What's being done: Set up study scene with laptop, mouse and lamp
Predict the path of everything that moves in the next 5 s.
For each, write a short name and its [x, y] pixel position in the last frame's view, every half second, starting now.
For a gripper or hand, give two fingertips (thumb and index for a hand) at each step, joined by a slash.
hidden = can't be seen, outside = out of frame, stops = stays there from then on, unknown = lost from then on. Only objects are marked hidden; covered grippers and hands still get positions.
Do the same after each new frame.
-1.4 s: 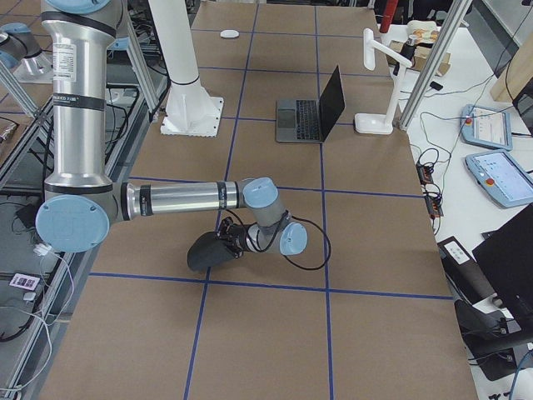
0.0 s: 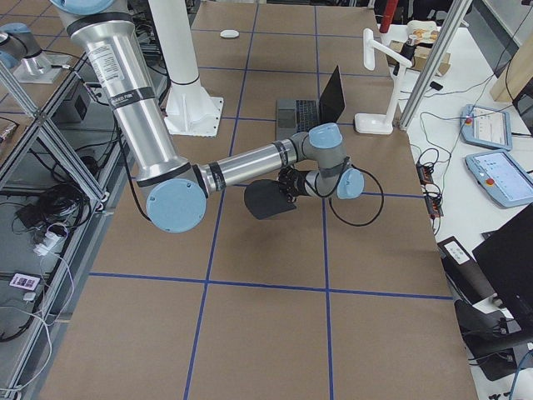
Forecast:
black mouse pad: [269, 198] [272, 193] [274, 187] [277, 181] [280, 175] [282, 171] [283, 170] stops
robot's right gripper: [273, 182]/[273, 183] [276, 171]/[276, 171] [283, 165]/[283, 165] [290, 161]/[290, 161] [293, 154]/[293, 154] [297, 154]/[297, 154] [297, 151]/[297, 151] [297, 140]/[300, 151] [303, 128]/[308, 148] [316, 137]/[322, 157] [321, 160]/[328, 181]

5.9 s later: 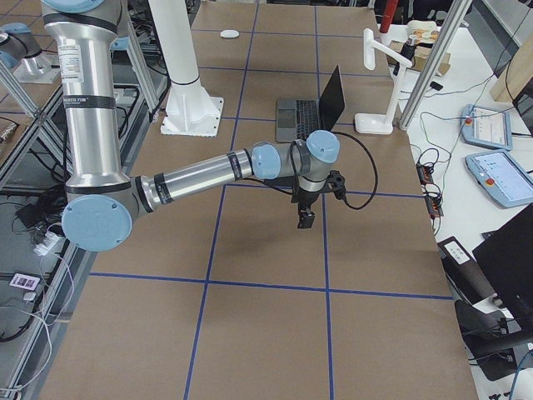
human hand on the right: outside outside [525, 30]/[524, 35] [525, 30]/[523, 35] [525, 30]/[523, 36] [525, 30]/[524, 36] [523, 30]/[521, 36] [521, 29]/[518, 35] [518, 29]/[516, 35] stops
robot's left gripper: outside outside/[261, 5] [254, 2]/[255, 9] [251, 3]/[251, 10] [246, 3]/[248, 10] [252, 10]/[253, 16] [253, 19]/[255, 26] [245, 19]/[246, 25] [239, 22]/[241, 28] [235, 25]/[238, 31] [231, 24]/[233, 31]

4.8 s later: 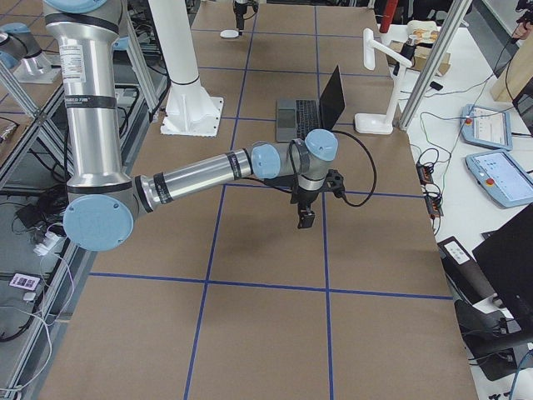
white computer mouse: [230, 34] [230, 34] [230, 34] [230, 34] [230, 34] [230, 34] [230, 34] [230, 35] [228, 36] [227, 42] [226, 51]
robot's left gripper: [232, 25]/[234, 32] [229, 24]/[230, 31] [227, 27]/[228, 34] [226, 26]/[227, 33] [225, 26]/[226, 34] [224, 28]/[225, 35] [223, 29]/[224, 35] [223, 30]/[223, 35] [222, 32]/[223, 37] [221, 40]/[221, 44] [220, 47]/[220, 51]

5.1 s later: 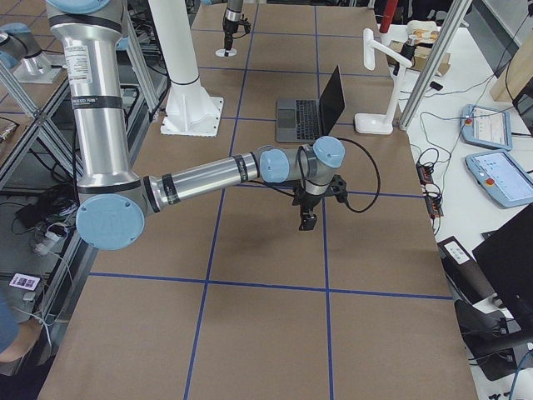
white computer mouse: [226, 53] [230, 61] [236, 71] [247, 82] [257, 94] [267, 107] [275, 124] [280, 136] [285, 147] [284, 152] [284, 154]
human hand on the left: outside outside outside outside outside outside [0, 303]/[2, 301] [2, 302]/[6, 301] [5, 300]/[12, 301] stops
robot's left gripper: [220, 49]/[221, 53] [223, 57]/[224, 62] [231, 67]/[232, 71] [242, 75]/[243, 80] [254, 87]/[255, 93] [263, 102]/[263, 109] [272, 120]/[272, 127] [278, 133]/[278, 142] [282, 143]/[282, 152] [281, 147]/[281, 157] [281, 147]/[280, 158]
robot's right gripper: [295, 206]/[302, 229] [296, 206]/[302, 229] [297, 207]/[303, 230] [297, 209]/[304, 232] [297, 212]/[303, 235] [297, 214]/[302, 237] [296, 215]/[302, 238] stops

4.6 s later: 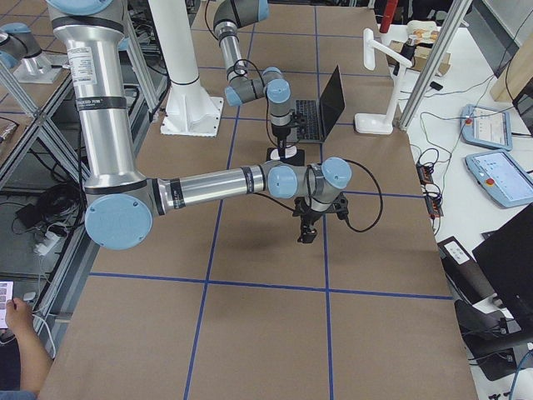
robot's left gripper: [281, 148]/[281, 157] [281, 147]/[280, 158] [282, 145]/[281, 158] [287, 134]/[286, 146] [295, 99]/[293, 110] [303, 62]/[299, 71] [301, 26]/[296, 34] [298, 6]/[294, 13] [296, 3]/[293, 9] stops
robot's right gripper: [295, 217]/[300, 240] [295, 217]/[300, 241] [295, 217]/[300, 240] [298, 217]/[303, 240] [300, 220]/[306, 243] [303, 226]/[310, 250] [309, 229]/[315, 253] [309, 236]/[316, 261] [299, 236]/[303, 262] stops

